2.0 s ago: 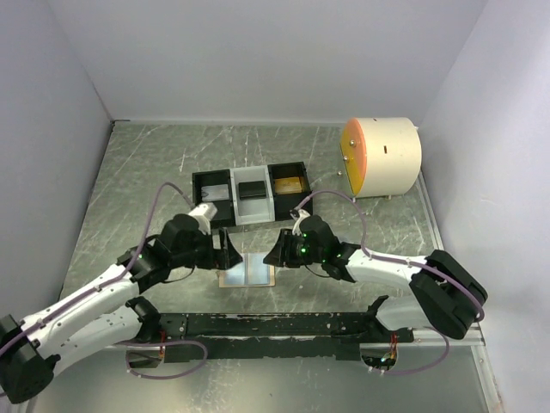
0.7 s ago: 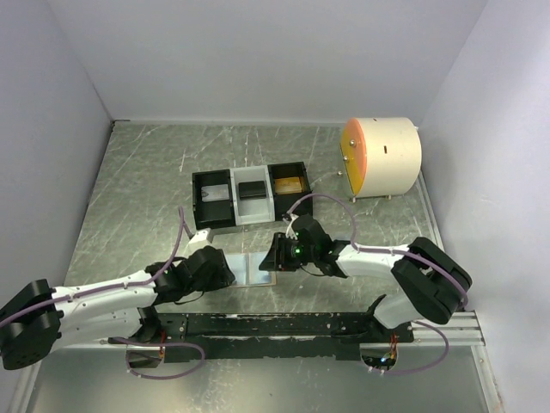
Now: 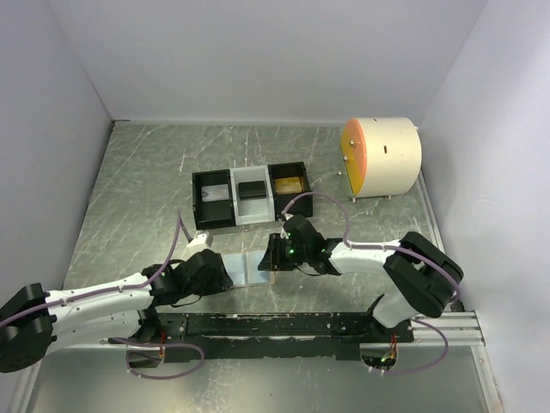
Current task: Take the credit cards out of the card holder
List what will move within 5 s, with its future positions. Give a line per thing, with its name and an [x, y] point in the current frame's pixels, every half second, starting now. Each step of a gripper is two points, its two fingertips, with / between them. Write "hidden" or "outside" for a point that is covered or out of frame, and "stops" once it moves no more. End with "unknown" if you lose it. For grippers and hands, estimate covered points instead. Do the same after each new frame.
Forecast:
robot's right gripper: [259, 268]/[266, 268] [256, 267]/[263, 268] [258, 260]/[266, 261] [261, 263]/[269, 263] [261, 262]/[269, 262] [262, 261]/[271, 260] [260, 262]/[268, 262] [252, 264]/[259, 263] [237, 263]/[244, 264] [260, 247]/[272, 247] [265, 258]/[275, 258]

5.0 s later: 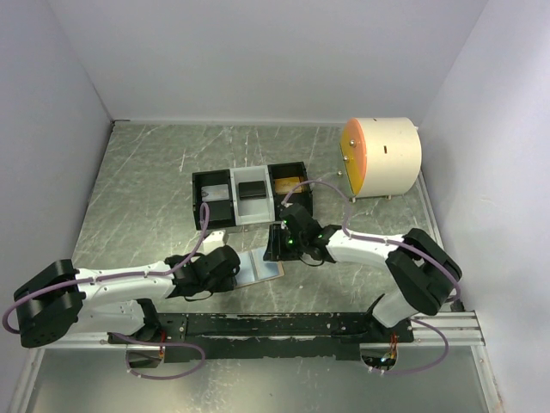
robot's right gripper: [265, 258]/[275, 258] [263, 257]/[273, 257] [260, 258]/[270, 258] [250, 265]/[258, 265] [238, 265]/[246, 265] [245, 248]/[258, 246] [259, 261]/[278, 256] [254, 264]/[271, 257] stops

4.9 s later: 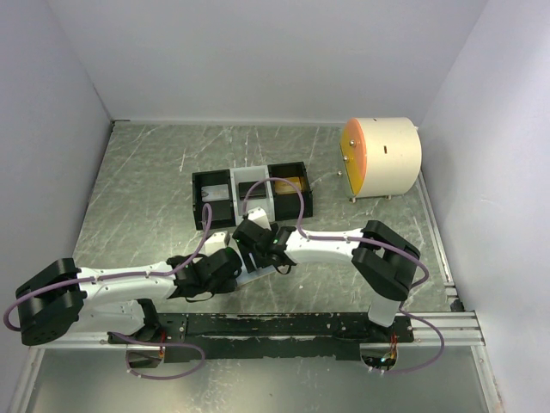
robot's left gripper: [230, 284]/[236, 283] [230, 284]/[236, 284] [232, 284]/[238, 283] [232, 283]/[238, 283] [232, 283]/[238, 283] [229, 280]/[235, 279] [235, 272]/[244, 271] [247, 272]/[263, 269] [250, 265]/[263, 260] [252, 266]/[264, 261] [254, 269]/[261, 265]
robot's right gripper: [252, 263]/[274, 254] [256, 261]/[271, 255] [252, 264]/[269, 257] [245, 267]/[263, 259] [239, 268]/[258, 260] [236, 273]/[254, 266] [245, 250]/[262, 246] [269, 252]/[278, 251] [267, 258]/[274, 257] stops

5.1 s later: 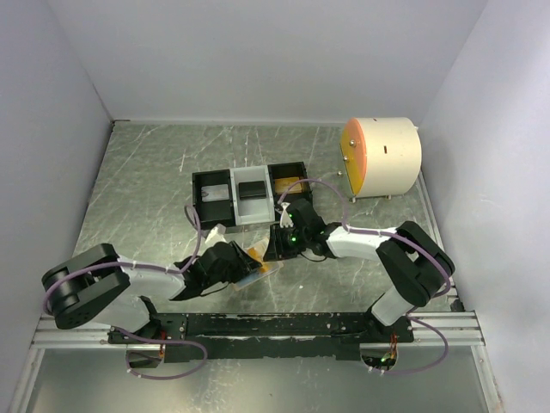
robot's left gripper: [255, 269]/[261, 264] [259, 267]/[261, 265] [258, 266]/[258, 266] [252, 268]/[252, 268] [252, 268]/[258, 266] [254, 268]/[257, 267] [253, 268]/[254, 268] [247, 271]/[247, 271] [247, 271]/[247, 271] [247, 272]/[249, 271] [248, 273]/[252, 272]

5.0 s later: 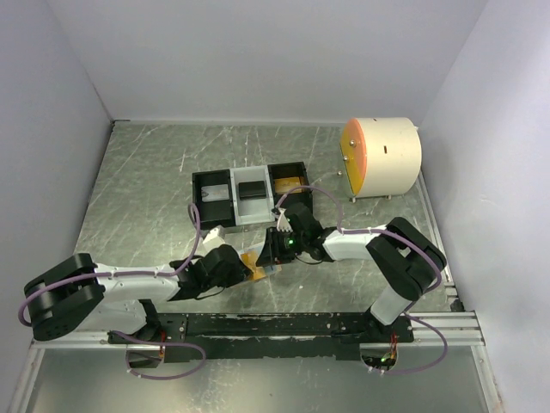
orange credit card: [253, 266] [252, 264] [250, 264] [247, 260] [243, 255] [249, 251] [256, 248] [264, 248] [267, 249] [268, 245] [283, 228]
robot's left gripper: [248, 273]/[252, 272] [249, 273]/[253, 271] [254, 270]/[255, 269] [248, 270]/[248, 270] [242, 262]/[242, 262] [250, 257]/[250, 257] [255, 255]/[255, 255] [264, 257]/[264, 257] [265, 259]/[265, 259] [258, 262]/[265, 264] [225, 256]/[249, 254]
robot's right gripper: [256, 264]/[262, 264] [257, 264]/[262, 264] [255, 265]/[261, 265] [256, 263]/[264, 263] [263, 247]/[276, 245] [274, 242]/[286, 238] [269, 248]/[271, 245] [268, 248]/[268, 246] [269, 250]/[269, 250] [269, 247]/[269, 246] [284, 228]/[285, 227]

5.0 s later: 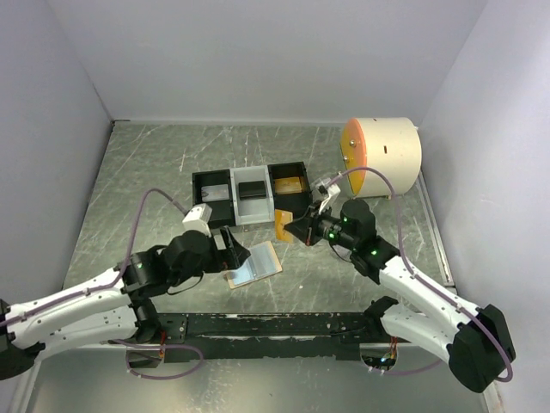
orange credit card: [284, 226] [290, 207] hidden hidden hidden hidden hidden hidden hidden hidden [284, 188]
robot's left gripper: [224, 255]/[248, 252] [184, 231]/[213, 225] [167, 222]/[197, 219] [159, 220]/[190, 217] [158, 220]/[189, 217] [157, 220]/[189, 217] [158, 220]/[189, 218] [160, 221]/[191, 219] [162, 222]/[192, 220] [164, 222]/[194, 221] [174, 225]/[203, 224]
robot's right gripper: [285, 226]/[286, 225] [292, 210]/[293, 209] [291, 198]/[292, 196] [284, 186]/[285, 185] [290, 182]/[291, 181] [288, 180]/[289, 178] [287, 184]/[288, 182] [288, 188]/[289, 180] [288, 192]/[291, 179] [285, 194]/[289, 180] [279, 181]/[293, 174]

